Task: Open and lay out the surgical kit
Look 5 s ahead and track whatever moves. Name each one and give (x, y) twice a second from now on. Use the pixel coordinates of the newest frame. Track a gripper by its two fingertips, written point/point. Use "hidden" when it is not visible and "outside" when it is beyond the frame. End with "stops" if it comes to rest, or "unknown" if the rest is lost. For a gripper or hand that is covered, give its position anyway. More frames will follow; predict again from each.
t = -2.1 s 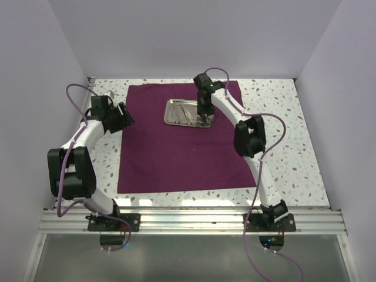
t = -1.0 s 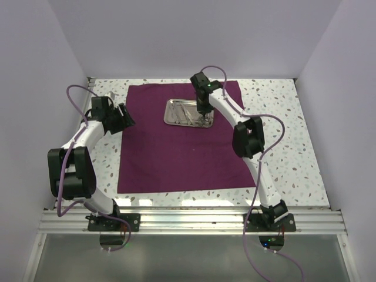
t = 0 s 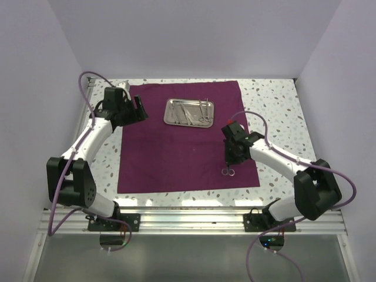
ring-handled steel clamp: (206, 112) (206, 112) (206, 112) (206, 112) (206, 112) (206, 112) (207, 110) (224, 139) (230, 160) (231, 166) (231, 166)
robot's left gripper: (134, 120)/(147, 116) (121, 131)/(136, 127) (128, 150)/(143, 146) (122, 151)/(137, 146) (124, 147)/(139, 144) (125, 147)/(140, 144) (125, 144)/(141, 140) (131, 136)/(145, 133) (133, 127)/(148, 123) (133, 130)/(147, 127) (131, 134)/(145, 131)
robot's right gripper: (227, 162)/(229, 162) (220, 145)/(232, 146) (198, 109)/(208, 109) (206, 105)/(214, 106) (203, 105)/(209, 106) (207, 107)/(208, 108) (207, 105)/(207, 105) (226, 122)/(226, 122) (228, 157)/(237, 158) (216, 124)/(229, 126) (196, 105)/(207, 106)

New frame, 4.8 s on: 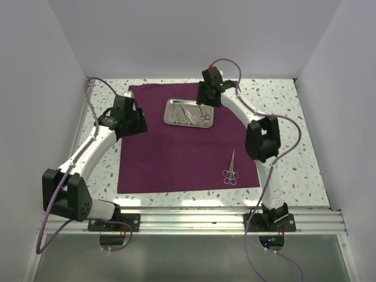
pointed steel scissors: (202, 111) (202, 112) (202, 112) (204, 109) (222, 134) (231, 161) (232, 168) stops
robot's left gripper: (132, 131)/(146, 128) (129, 137)/(143, 134) (128, 138)/(142, 135) (127, 138)/(142, 135) (133, 133)/(147, 130) (160, 109)/(172, 107) (170, 113)/(177, 112) (173, 122)/(180, 122) (173, 122)/(178, 122) (173, 121)/(175, 121) (174, 119)/(174, 119)
robot's right gripper: (200, 104)/(212, 105) (196, 105)/(205, 105) (200, 107)/(201, 107) (203, 107)/(203, 107) (225, 116)/(226, 116) (229, 156)/(237, 157) (229, 156)/(242, 157) (228, 154)/(241, 155) (228, 154)/(240, 155) (229, 153)/(241, 154) (230, 151)/(242, 152)

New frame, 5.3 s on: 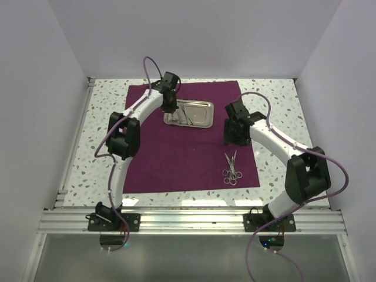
slim scalpel handle: (171, 110) (164, 105) hidden (145, 161) stops
long scalpel handle: (179, 113) (179, 113) (179, 113) (179, 113) (179, 113) (179, 113) (179, 113) (179, 113) (178, 112) (173, 112) (150, 149)
robot's left gripper: (172, 112)/(172, 112) (157, 118)/(157, 118) (143, 163)/(144, 163) (151, 133)/(161, 132) (170, 104)/(177, 103) (171, 106)/(176, 105) (172, 103)/(174, 103) (177, 104)/(177, 104) (179, 105)/(179, 105) (175, 85)/(175, 85) (151, 132)/(151, 132)
robot's right gripper: (227, 144)/(239, 145) (227, 142)/(238, 142) (226, 142)/(237, 143) (228, 146)/(240, 146) (235, 154)/(246, 155) (236, 157)/(248, 158) (236, 158)/(248, 159) (236, 158)/(248, 160) (236, 158)/(248, 160) (236, 157)/(248, 158) (227, 143)/(238, 144)

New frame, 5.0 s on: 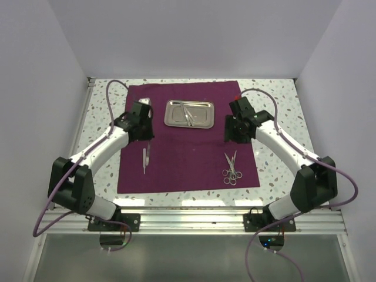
long scalpel handle: (148, 153) (147, 164) (148, 169) stops
steel tweezers: (186, 115) (186, 115) (186, 115) (187, 115) (190, 116) (194, 116) (193, 116) (193, 116) (196, 116) stops
steel tweezers: (189, 115) (189, 115) (189, 115) (189, 115) (194, 115) (198, 116) (198, 115) (198, 115) (197, 114) (198, 115) (199, 116)
robot's left gripper: (151, 136)/(151, 136) (145, 146)/(153, 146) (144, 142)/(153, 141) (140, 144)/(149, 144) (140, 145)/(148, 145) (140, 146)/(147, 146) (141, 145)/(148, 145) (163, 119)/(169, 119) (188, 115)/(193, 116) (196, 117)/(201, 118) (196, 118)/(199, 120)
robot's right gripper: (226, 141)/(237, 142) (207, 117)/(217, 118) (171, 100)/(180, 100) (170, 111)/(179, 112) (179, 107)/(189, 108) (186, 105)/(195, 107) (192, 101)/(201, 102) (210, 122)/(221, 123) (228, 140)/(239, 140) stops

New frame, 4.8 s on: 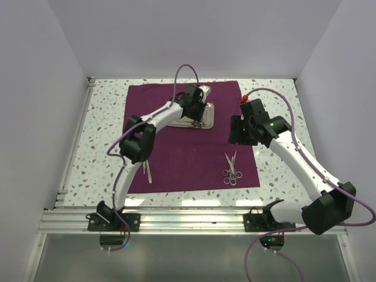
steel tweezers: (197, 117) (196, 118) (196, 118) hidden hidden hidden (200, 167) stops
robot's left gripper: (197, 117)/(201, 119) (195, 119)/(197, 121) (198, 120)/(198, 120) (190, 129)/(190, 129) (183, 132)/(183, 132) (186, 164)/(187, 164) (182, 156)/(200, 155) (153, 143)/(173, 140) (145, 145)/(165, 143) stops
robot's right gripper: (229, 141)/(241, 142) (229, 141)/(241, 143) (228, 142)/(240, 143) (225, 140)/(237, 141) (221, 136)/(232, 137) (220, 138)/(232, 138) (209, 119)/(219, 119) (201, 111)/(208, 111) (200, 114)/(207, 114) (197, 117)/(205, 116) (200, 118)/(207, 118)

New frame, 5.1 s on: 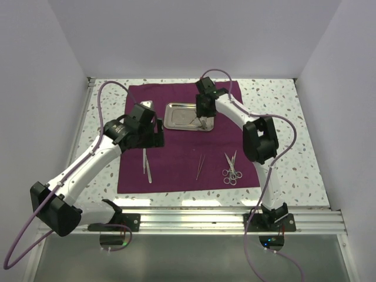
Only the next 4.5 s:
robot's right gripper: (200, 117)/(207, 116) (195, 118)/(200, 118) (195, 122)/(200, 121) (200, 117)/(205, 117) (199, 118)/(204, 118) (198, 119)/(202, 119) (196, 116)/(200, 116) (198, 122)/(202, 122) (199, 119)/(200, 119) (198, 124)/(198, 124)

